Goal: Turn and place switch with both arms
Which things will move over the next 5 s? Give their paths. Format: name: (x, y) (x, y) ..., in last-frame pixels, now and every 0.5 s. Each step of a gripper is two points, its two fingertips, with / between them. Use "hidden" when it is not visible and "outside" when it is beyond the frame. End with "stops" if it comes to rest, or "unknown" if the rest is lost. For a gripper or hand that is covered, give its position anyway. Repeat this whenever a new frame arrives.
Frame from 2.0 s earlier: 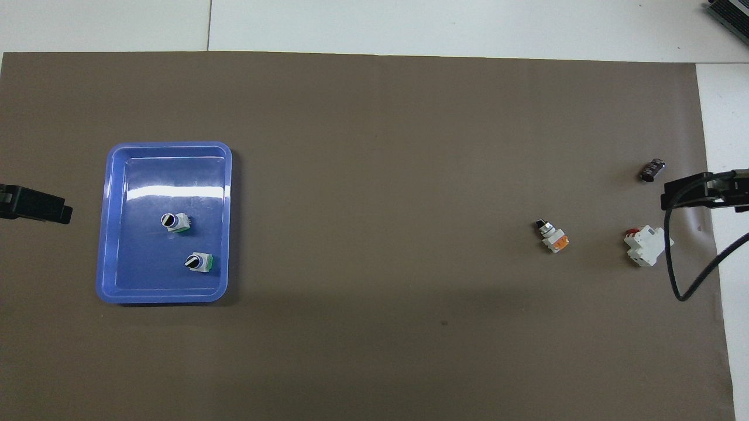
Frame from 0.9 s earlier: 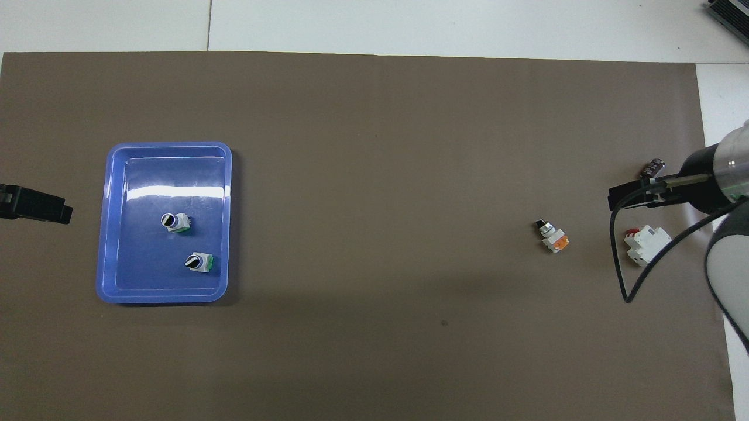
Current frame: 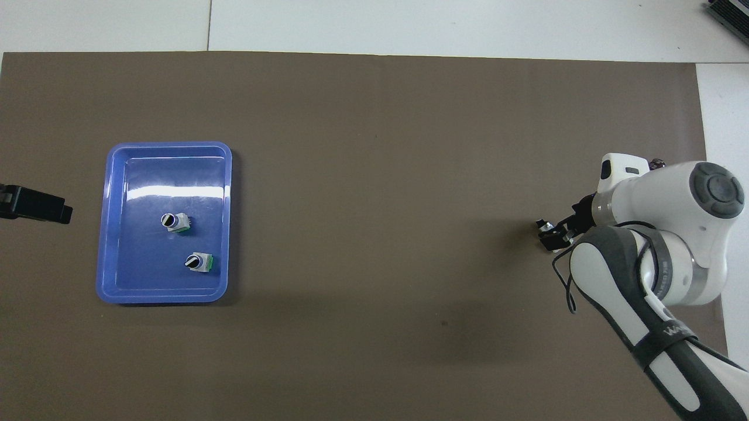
white and orange rotary switch with black knob: (552, 236) (552, 236) (552, 236) (552, 236) (550, 235) (529, 227) (467, 213) (389, 210) (336, 217) (303, 219) (299, 221)
robot's left gripper: (62, 214)/outside (62, 214)/outside (62, 214)/outside (62, 214)/outside (62, 214)/outside (64, 216)/outside (77, 220)/(10, 213) (138, 230)/(83, 231) (205, 222)/(159, 254) (231, 200)/(215, 235) (232, 187)/(222, 222)
robot's right gripper: (574, 209)/(543, 235) (574, 225)/(544, 251) (572, 233)/(544, 257) (570, 228)/(544, 250) (560, 233)/(546, 247) (542, 221)/(534, 237) (475, 204)/(472, 225) (397, 203)/(394, 229) (339, 208)/(333, 234) (310, 212)/(303, 239) (307, 212)/(299, 240)

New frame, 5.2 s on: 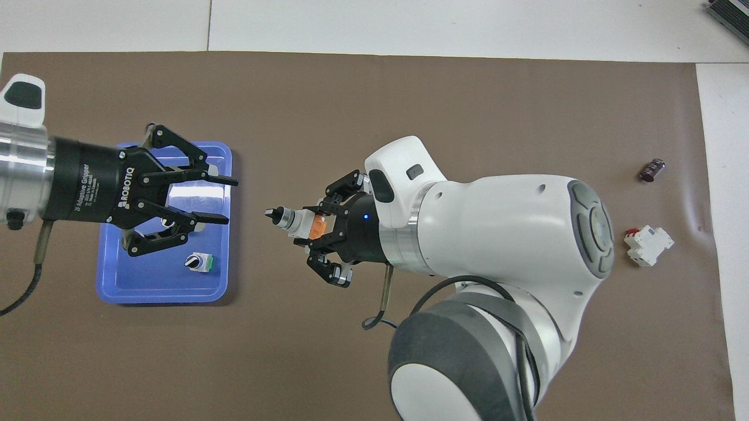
white and orange rotary switch with black knob: (297, 222) (291, 224) (290, 225) (290, 225) (290, 225) (290, 224) (288, 224) (286, 226) (282, 230) (274, 234) (261, 235)
robot's left gripper: (231, 181)/(223, 217) (252, 185)/(247, 214) (268, 203)/(263, 223) (264, 211)/(262, 218) (264, 211)/(262, 218) (265, 212)/(261, 217) (264, 213)/(260, 215) (260, 217)/(257, 217) (257, 221)/(254, 220) (254, 224)/(250, 223) (239, 228)/(236, 226)
robot's right gripper: (307, 212)/(299, 240) (299, 214)/(292, 241) (299, 214)/(291, 241) (299, 213)/(291, 240) (298, 213)/(291, 240) (298, 213)/(290, 240) (297, 213)/(289, 240) (294, 215)/(287, 243) (292, 218)/(284, 246) (288, 221)/(281, 249) (349, 162)/(326, 221)

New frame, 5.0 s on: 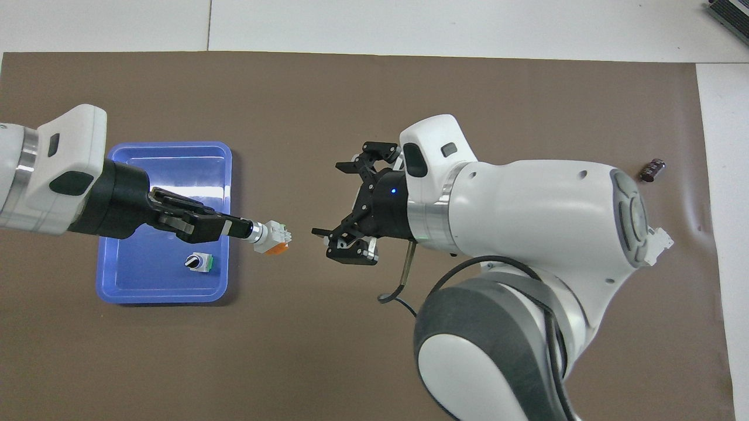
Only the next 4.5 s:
white and orange rotary switch with black knob: (266, 236) (219, 223) (167, 226) (145, 243) (161, 254) (173, 243) stops
robot's left gripper: (242, 228)/(238, 226) (203, 218)/(199, 215) (152, 222)/(147, 219) (130, 239)/(126, 237) (148, 251)/(144, 249) (162, 240)/(158, 238) (170, 240)/(141, 224) (140, 238)/(91, 220) (90, 202)/(27, 185) (82, 201)/(15, 191)
robot's right gripper: (340, 168)/(319, 228) (450, 114)/(420, 162) (569, 99)/(526, 134) (685, 126)/(623, 139) outside/(688, 183) (740, 207)/(670, 204) (730, 210)/(660, 208) (726, 212)/(659, 207) stops

